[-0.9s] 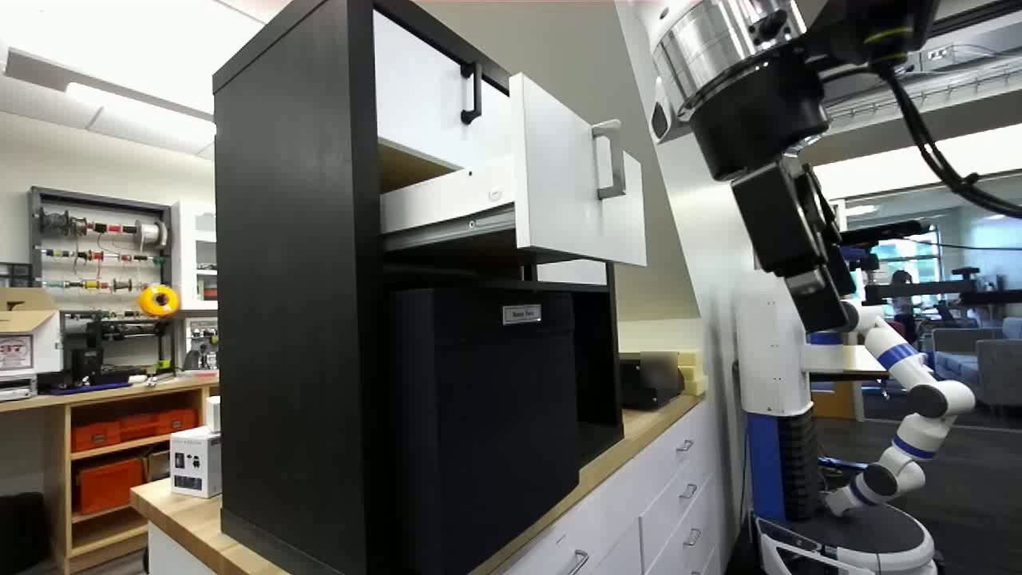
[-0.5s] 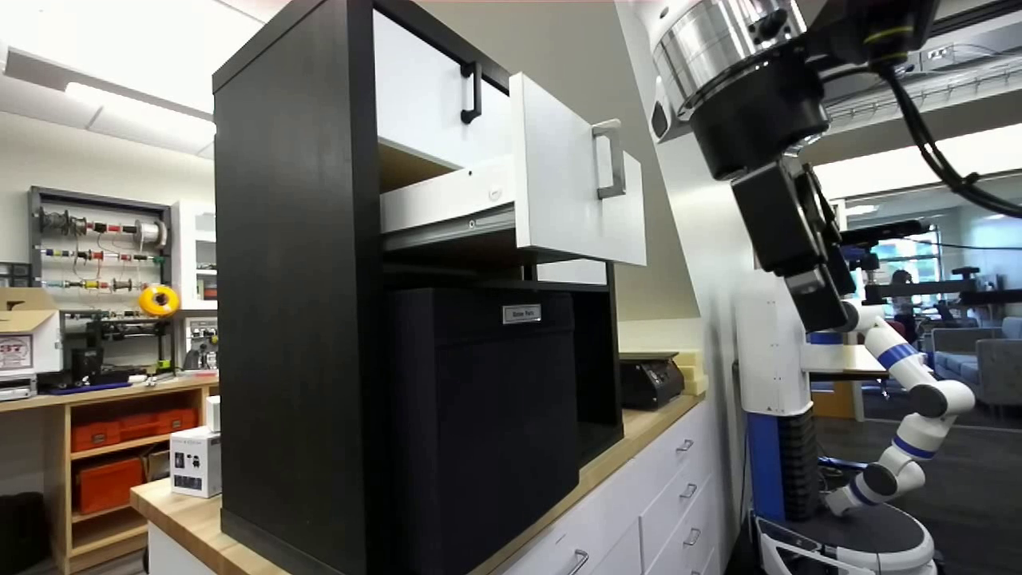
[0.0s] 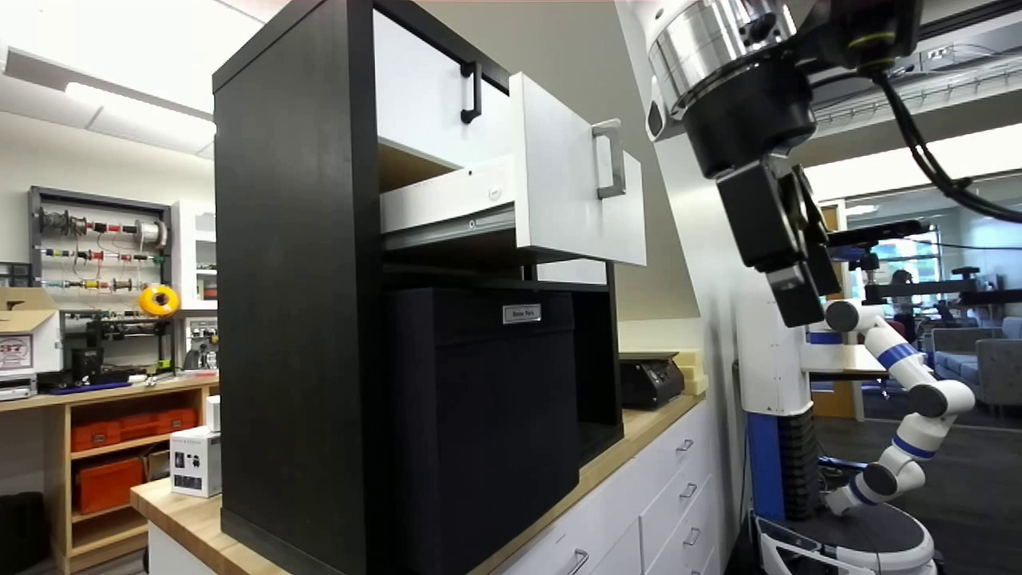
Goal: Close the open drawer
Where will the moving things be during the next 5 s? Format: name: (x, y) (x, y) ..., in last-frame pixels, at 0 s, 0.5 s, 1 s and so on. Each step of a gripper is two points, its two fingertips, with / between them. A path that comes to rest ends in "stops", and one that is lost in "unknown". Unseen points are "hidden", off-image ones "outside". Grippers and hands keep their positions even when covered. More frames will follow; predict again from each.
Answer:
white drawer with gray handle: (530, 185) (530, 185) (530, 185) (530, 185) (530, 185) (530, 185) (528, 185) (512, 190) (487, 198) (475, 203) (463, 208)
gripper: (821, 296)/(803, 323) (775, 259)/(736, 264) (749, 214)/(709, 205) (704, 203)/(672, 192) (662, 193)/(636, 181) (625, 194)/(606, 186) (611, 195)/(604, 192) (602, 198)/(598, 196) (546, 210)/(541, 209) (491, 223)/(485, 222) (481, 235)/(473, 234)

